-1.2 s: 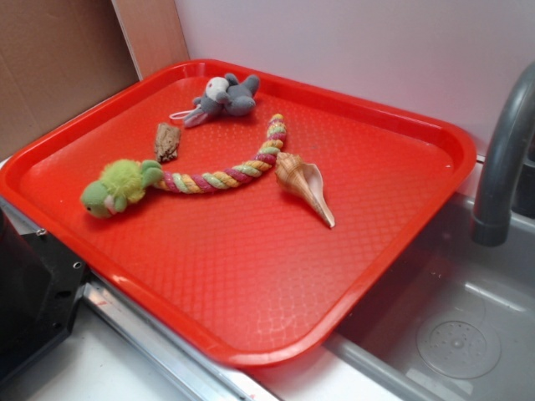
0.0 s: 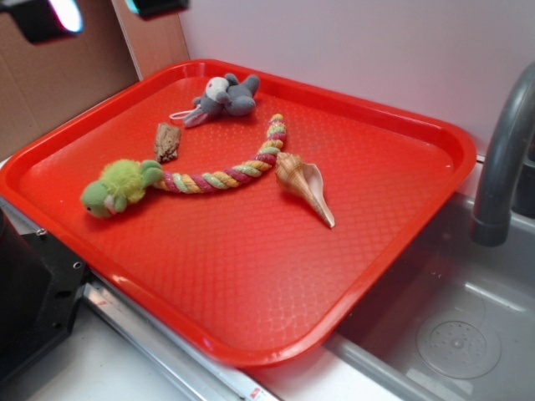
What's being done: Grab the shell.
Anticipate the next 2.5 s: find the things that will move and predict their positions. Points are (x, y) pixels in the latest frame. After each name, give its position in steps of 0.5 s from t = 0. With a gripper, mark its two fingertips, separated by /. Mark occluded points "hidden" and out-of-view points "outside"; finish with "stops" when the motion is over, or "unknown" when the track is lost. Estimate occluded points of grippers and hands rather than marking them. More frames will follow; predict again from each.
tan spiral seashell: (304, 184) (304, 184) (304, 184) (305, 183) (293, 180) (243, 120)
robot's right gripper: (88, 40)/(172, 19) (188, 94)/(264, 73) (253, 143)/(322, 129) (274, 190)/(342, 184) (275, 186)/(330, 180) (222, 125)/(282, 126)

